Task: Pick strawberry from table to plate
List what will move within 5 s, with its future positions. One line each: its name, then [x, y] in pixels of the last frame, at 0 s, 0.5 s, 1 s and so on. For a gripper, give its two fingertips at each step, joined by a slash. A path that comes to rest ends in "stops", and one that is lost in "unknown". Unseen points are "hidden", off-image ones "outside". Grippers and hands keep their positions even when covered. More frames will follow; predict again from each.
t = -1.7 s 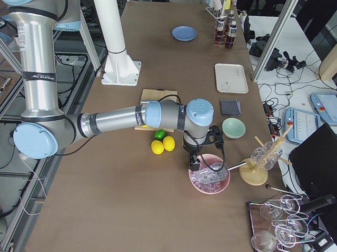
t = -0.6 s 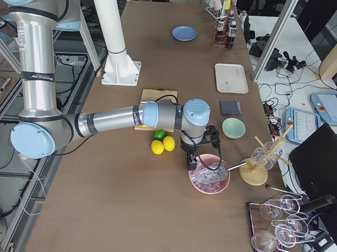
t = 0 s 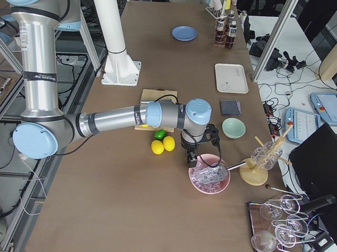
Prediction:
blue plate: [184, 33] [184, 33] [184, 33] [184, 33] [184, 33] [185, 33] [188, 34] [189, 35] [188, 43] [186, 54] [184, 65]
left gripper: outside outside [191, 11]/[191, 9] [190, 16]/[190, 15] [189, 24]/[189, 22] [188, 29]/[188, 27] [188, 28]/[188, 27] [189, 28]/[189, 26] [186, 36]/[186, 35] [183, 47]/[183, 45] [180, 57]/[180, 56]
right gripper: [192, 167]/[191, 163] [193, 166]/[192, 161] [194, 164]/[193, 159] [194, 162]/[193, 158] [195, 161]/[194, 157] [196, 160]/[195, 156] [197, 159]/[196, 154] [201, 150]/[200, 146] [203, 139]/[202, 136] [204, 129]/[202, 126] [205, 119]/[203, 116]

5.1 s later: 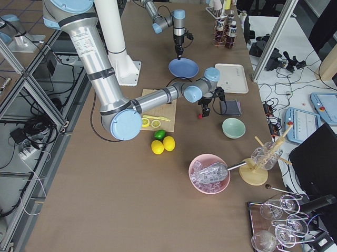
red strawberry: [200, 117] [200, 117] [200, 115] [201, 112] [203, 108] [200, 102] [189, 88] [177, 75] [175, 73] [174, 73] hidden
left gripper: [179, 60]/[179, 58] [177, 62]/[177, 61] [175, 64]/[175, 62] [176, 64]/[176, 62] [177, 64]/[177, 62] [180, 60]/[180, 58] [188, 49]/[188, 47] [195, 38]/[195, 36] [197, 35]/[197, 33] [197, 34]/[197, 33] [197, 30]/[197, 28]
right gripper: [205, 117]/[203, 113] [204, 118]/[202, 115] [203, 118]/[201, 115] [204, 114]/[202, 111] [205, 110]/[203, 108] [202, 104]/[200, 101] [190, 90]/[189, 88] [178, 77]/[177, 74] [176, 75]/[175, 72] [176, 75]/[175, 72] [183, 82]/[182, 79]

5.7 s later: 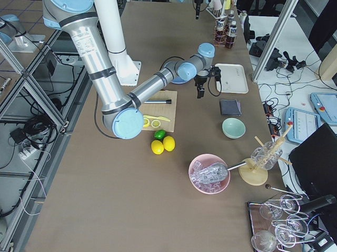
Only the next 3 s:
right gripper: [200, 98]/[199, 96] [201, 126]/[199, 123] [201, 155]/[200, 151] [202, 183]/[200, 179] stops

